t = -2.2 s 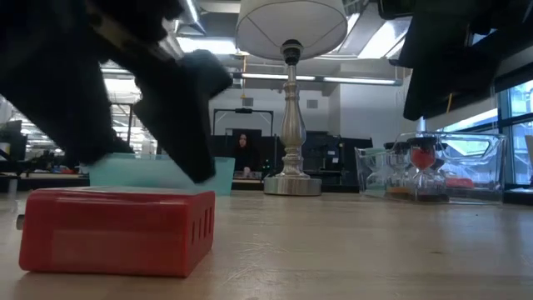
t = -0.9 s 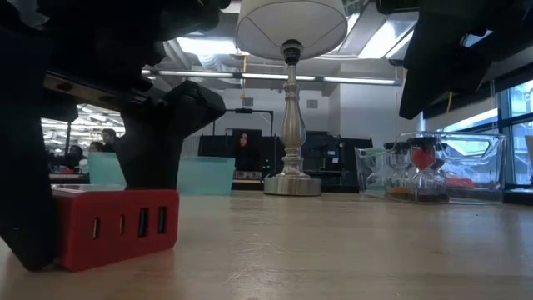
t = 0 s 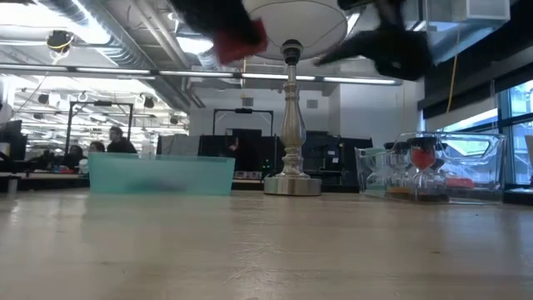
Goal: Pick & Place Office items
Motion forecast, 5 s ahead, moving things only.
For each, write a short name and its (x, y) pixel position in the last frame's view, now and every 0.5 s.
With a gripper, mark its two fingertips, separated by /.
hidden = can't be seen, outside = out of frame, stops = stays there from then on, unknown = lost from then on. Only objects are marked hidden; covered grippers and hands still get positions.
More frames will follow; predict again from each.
red USB charger block: (238, 40) (220, 32) (233, 31) (247, 30) (284, 27) (358, 22) (527, 37) hidden hidden hidden hidden
robot's left gripper: (252, 58)/(255, 49) (233, 45)/(239, 39) (251, 39)/(260, 31) (262, 37)/(273, 30) (267, 33)/(281, 21) (267, 23)/outside (257, 29)/outside (257, 32)/outside (256, 32)/outside (195, 6)/outside outside
robot's right gripper: outside/(313, 67) outside/(279, 48) (246, 5)/(269, 57) (250, 19)/(266, 54) (254, 30)/(263, 47) (324, 38)/(332, 53) outside outside outside outside outside

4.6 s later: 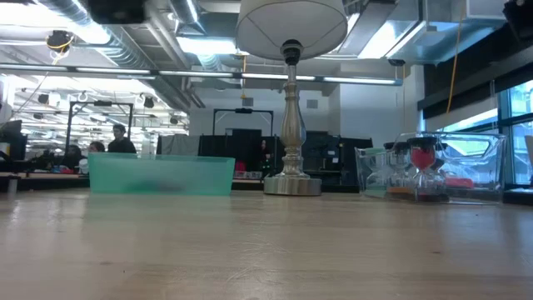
lavender-gray charger block: hidden hidden hidden hidden hidden hidden hidden (259, 16) (273, 32) (287, 48) (299, 56)
robot's left gripper: (131, 6)/outside outside outside outside outside outside outside (258, 40)/(276, 28) (267, 83)/(286, 72) (285, 77)/(305, 63) (296, 65)/(311, 56)
robot's right gripper: outside outside outside outside (526, 79)/outside outside/(357, 37) outside outside (291, 12)/(318, 60) (286, 35)/(315, 77) (288, 47)/(307, 76)

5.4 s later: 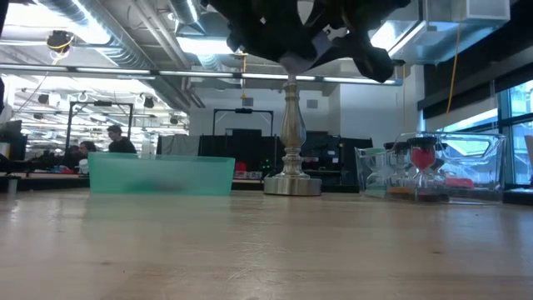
robot's left gripper: (299, 60)/(315, 52) (286, 73)/(306, 54) (254, 94)/(274, 62) (250, 92)/(270, 60) (254, 93)/(275, 64) (254, 93)/(274, 64) (250, 91)/(266, 57) outside outside outside outside
robot's right gripper: (291, 55)/(302, 71) (302, 53)/(311, 70) (431, 45)/(434, 66) outside outside outside outside outside (436, 66)/(452, 88) (369, 41)/(386, 70) (356, 44)/(376, 74)

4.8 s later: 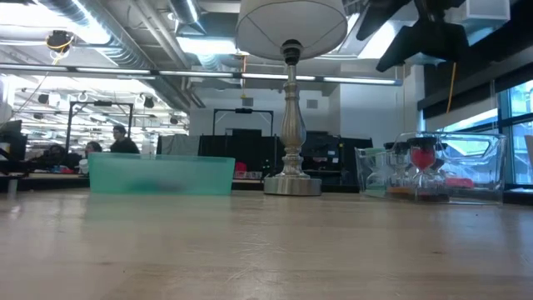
robot's right gripper: (360, 42)/(379, 72) (347, 52)/(369, 79) (344, 59)/(363, 82) (340, 64)/(359, 85) (332, 71)/(354, 90) (328, 80)/(352, 98) (326, 95)/(350, 111) stops

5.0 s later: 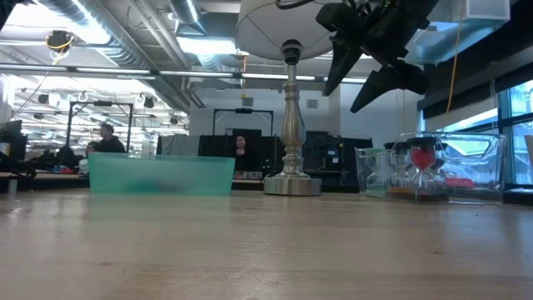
robot's right gripper: (325, 96)/(351, 112) (325, 96)/(351, 112) (325, 96)/(351, 112) (287, 50)/(308, 78) outside outside outside outside outside outside outside

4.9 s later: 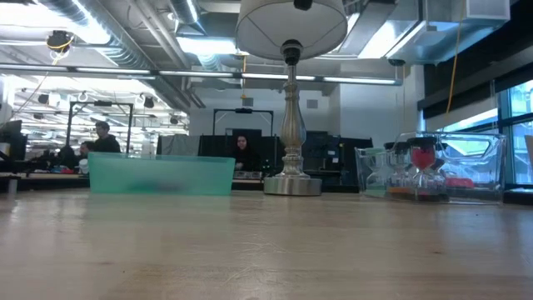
hourglass with beige sand: hidden hidden hidden hidden (328, 22) (427, 76) (452, 96) (457, 122) (462, 151) (459, 166) (457, 170)
robot's right gripper: outside outside outside outside (310, 6)/(319, 33) (425, 69)/(443, 80) (439, 86)/(458, 90) (449, 103)/(468, 102) (445, 146)/(466, 145) (441, 152)/(463, 152) (439, 152)/(463, 152)

